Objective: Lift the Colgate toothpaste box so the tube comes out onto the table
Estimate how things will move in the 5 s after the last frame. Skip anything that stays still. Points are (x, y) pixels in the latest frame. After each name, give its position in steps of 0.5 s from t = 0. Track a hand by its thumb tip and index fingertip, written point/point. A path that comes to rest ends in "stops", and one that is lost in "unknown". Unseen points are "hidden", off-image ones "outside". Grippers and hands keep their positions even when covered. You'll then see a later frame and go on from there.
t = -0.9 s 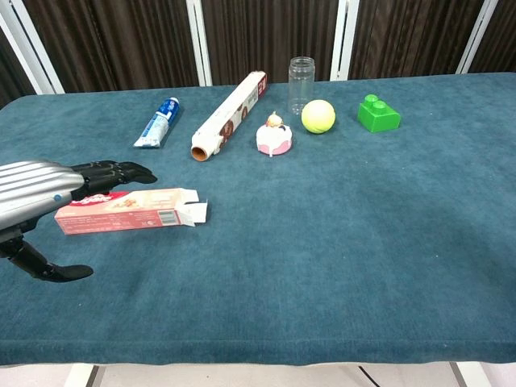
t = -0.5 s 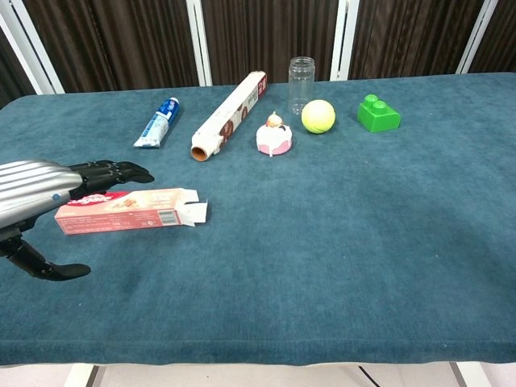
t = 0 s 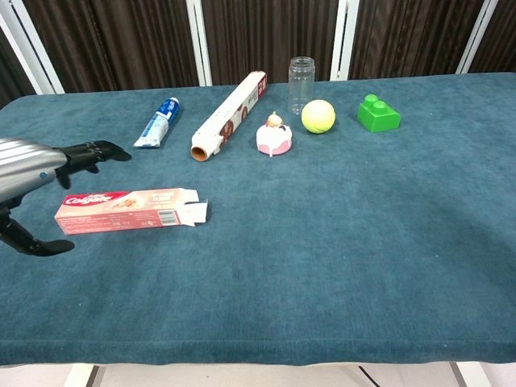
pink Colgate toothpaste box: (129, 210) (129, 210) (129, 210) (129, 210) (126, 214) (109, 204) (33, 161) (11, 157) (5, 76) (14, 142) (28, 216)
pink and white toothpaste tube: hidden hidden hidden hidden hidden hidden hidden (82, 196) (78, 219) (77, 227) (77, 227)
five-fingered robot hand: (73, 245)/(131, 158) (88, 218)/(135, 135) (129, 228)/(166, 162) (130, 228)/(157, 176) (129, 229)/(146, 192) (109, 218)/(124, 185) (29, 174)/(51, 145) (3, 168)/(31, 143) outside (0, 160)/(27, 122) (7, 231)/(50, 164)

